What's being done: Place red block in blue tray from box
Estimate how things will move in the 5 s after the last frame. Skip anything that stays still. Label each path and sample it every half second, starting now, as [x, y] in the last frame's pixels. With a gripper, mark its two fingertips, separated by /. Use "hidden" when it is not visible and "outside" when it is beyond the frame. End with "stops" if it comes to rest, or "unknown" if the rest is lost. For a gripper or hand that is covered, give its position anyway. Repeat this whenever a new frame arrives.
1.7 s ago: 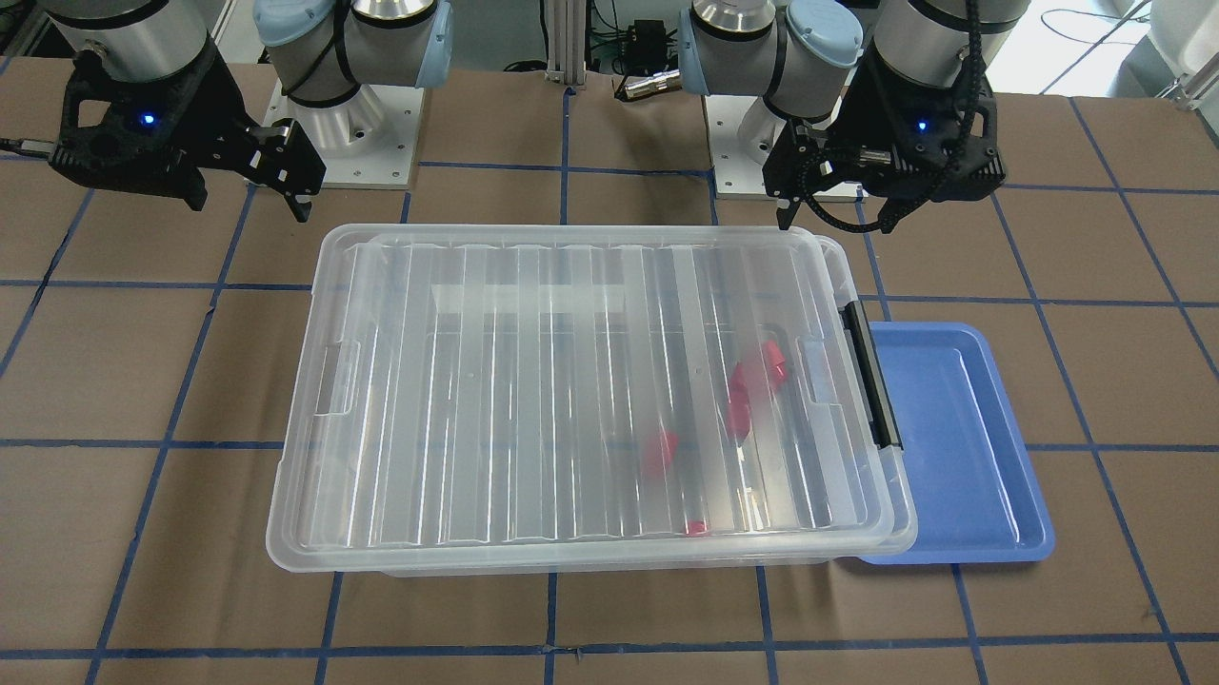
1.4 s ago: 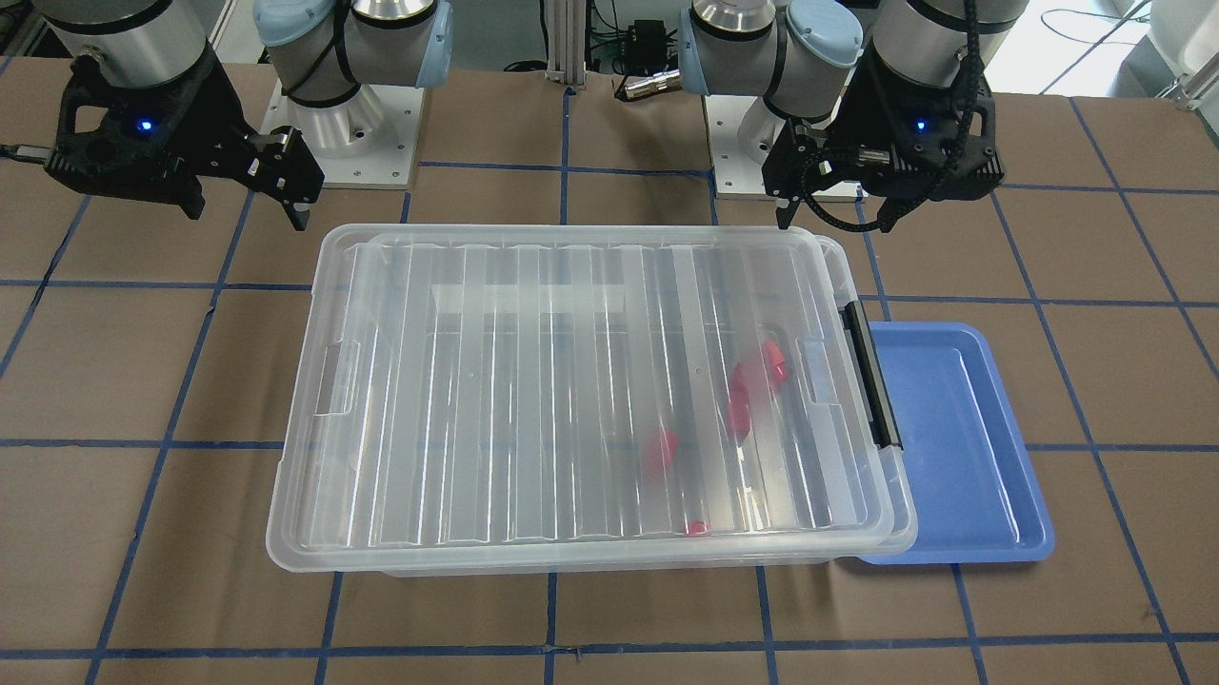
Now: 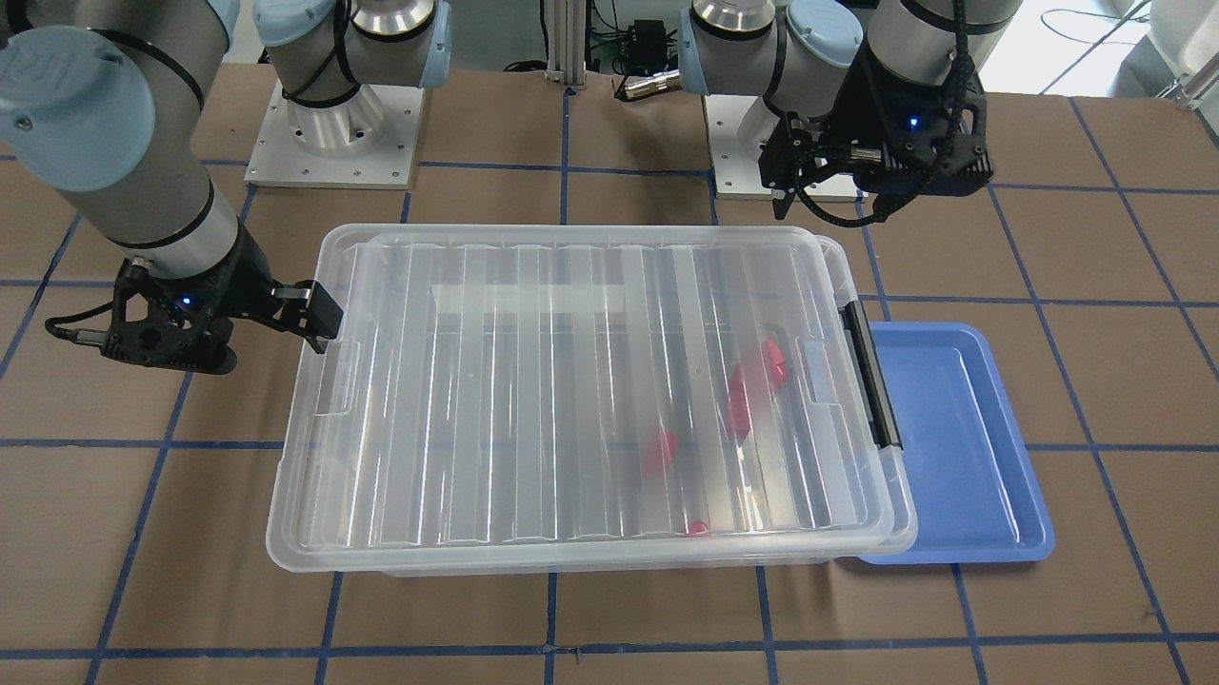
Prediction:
clear plastic box lid: [579, 392] [579, 392] [579, 392] [574, 392] [555, 392] [521, 392] [479, 392] [441, 391] [405, 390] [388, 390] [383, 390]
robot's left gripper: [872, 217]/[781, 214] [874, 216]/[783, 214] [874, 220]/[783, 218] [874, 221]/[783, 219] [875, 221]/[784, 219] [874, 221]/[784, 219] [874, 224]/[783, 221] [876, 224]/[784, 223] [875, 239]/[785, 238] [843, 344]/[762, 342] [805, 392]/[732, 384]
robot's right gripper: [322, 339]/[235, 328] [328, 378]/[243, 368] [324, 384]/[240, 374] [317, 387]/[233, 377] [301, 391]/[218, 380] [254, 395]/[170, 384] [210, 395]/[123, 385] [175, 392]/[87, 384] [130, 389]/[38, 385] [114, 387]/[20, 384] [108, 387]/[13, 384]

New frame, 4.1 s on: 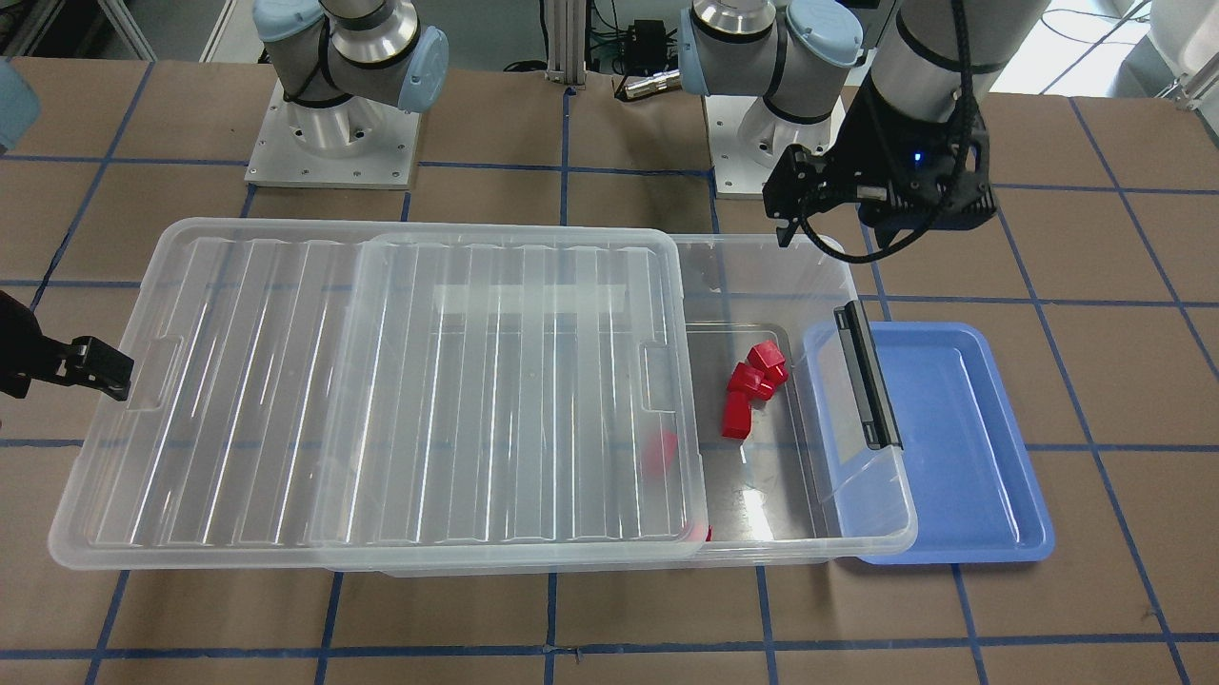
red block: [737, 417] [737, 417] [737, 417] [737, 417] [737, 417] [737, 417] [737, 417] [745, 414] [799, 393] [884, 359] [943, 356]
robot's left gripper: [870, 259]/[781, 258] [832, 366]/[753, 362] [797, 399]/[726, 389] [774, 413]/[706, 400] [770, 419]/[704, 406] [767, 413]/[705, 404] [755, 418]/[715, 413] [760, 421]/[734, 418] [776, 390]/[748, 387] [849, 318]/[817, 316] [965, 349]/[937, 348]
robot's right gripper: [122, 388]/[29, 385] [113, 387]/[19, 384] [107, 387]/[12, 384] [98, 390]/[1, 386] [92, 384]/outside [78, 352]/outside [90, 325]/outside stops

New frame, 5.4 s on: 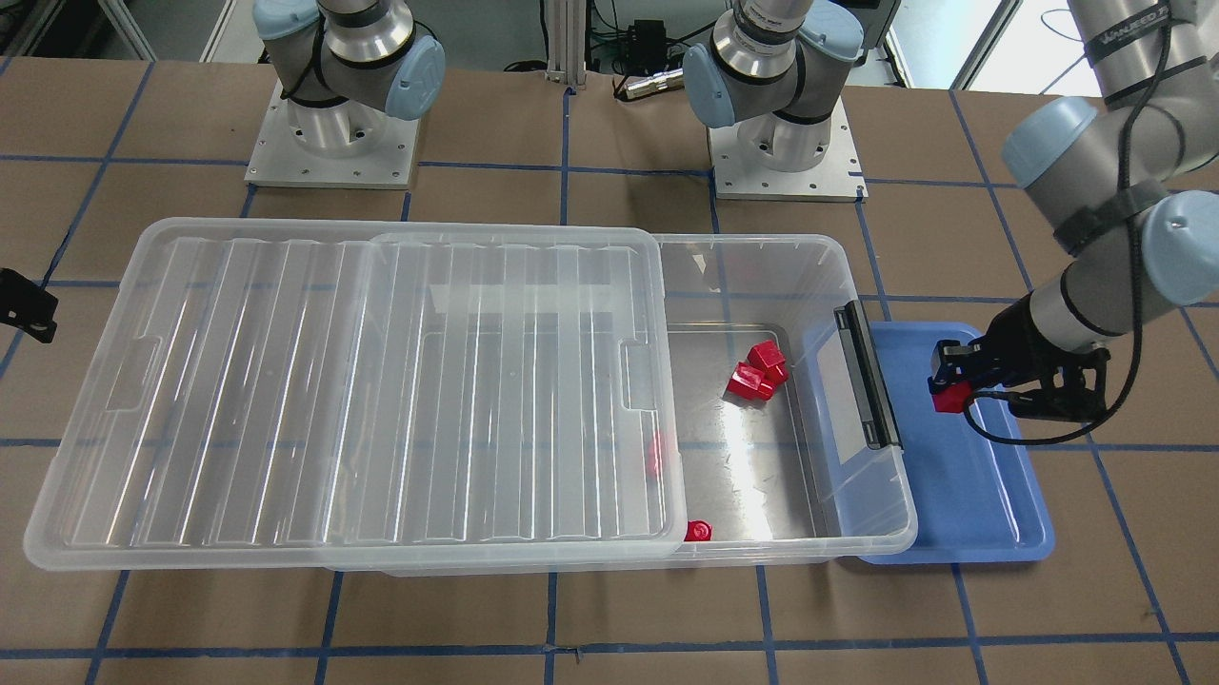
clear plastic box lid: [375, 390] [375, 390] [375, 390] [380, 390] [388, 390] [396, 390] [428, 391] [467, 391] [506, 392] [544, 392] [571, 392]
red block: [950, 394] [941, 404] [932, 414] stops
robot's left gripper: [957, 391]/[932, 389] [935, 407]/[911, 405] [962, 405]/[920, 403] [1015, 379]/[941, 372] [969, 329]/[880, 324] [885, 277]/[791, 270] [911, 250]/[815, 245] [921, 234]/[826, 230] stops
robot's right gripper: [52, 333]/outside [41, 335]/outside [57, 345]/outside [76, 349]/outside [90, 352]/outside [109, 353]/[19, 357] [144, 359]/[56, 360] [194, 361]/[111, 359] [244, 367]/[162, 362] [279, 367]/[196, 361] [288, 366]/[205, 361]

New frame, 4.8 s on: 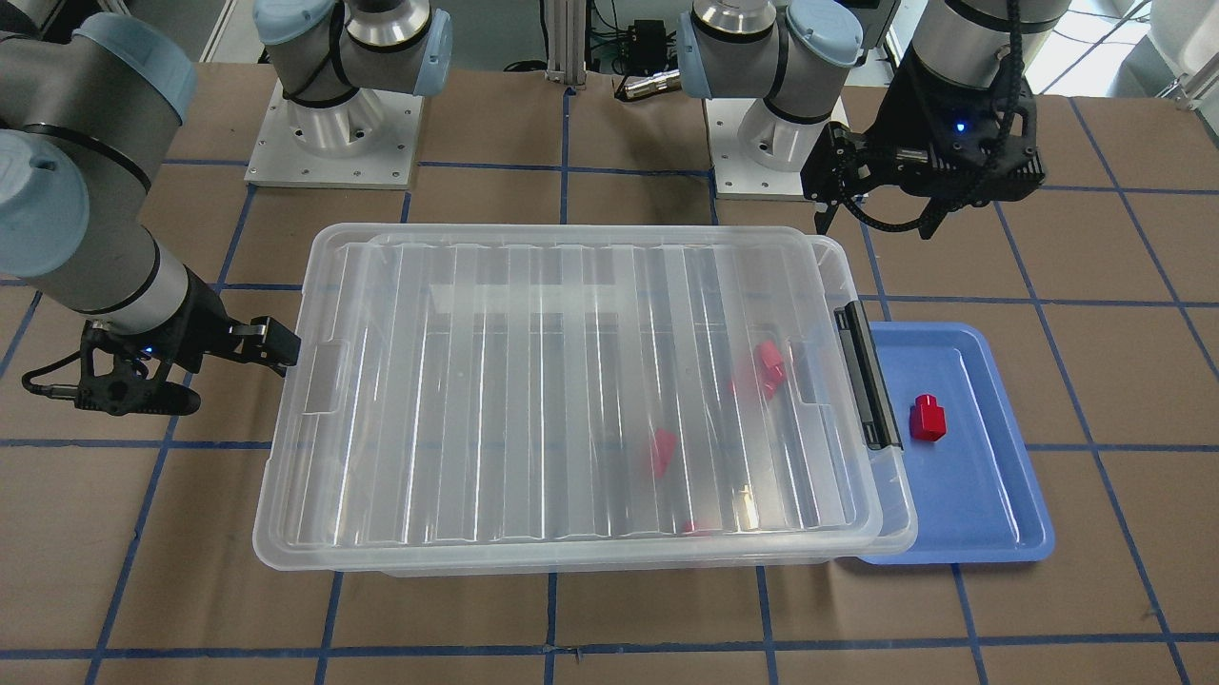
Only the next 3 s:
robot's right gripper: [287, 366]/[204, 361] [294, 366]/[211, 362] [293, 366]/[209, 363] [257, 348]/[164, 342] [271, 295]/[173, 288] [317, 259]/[222, 249] [311, 239]/[215, 228]

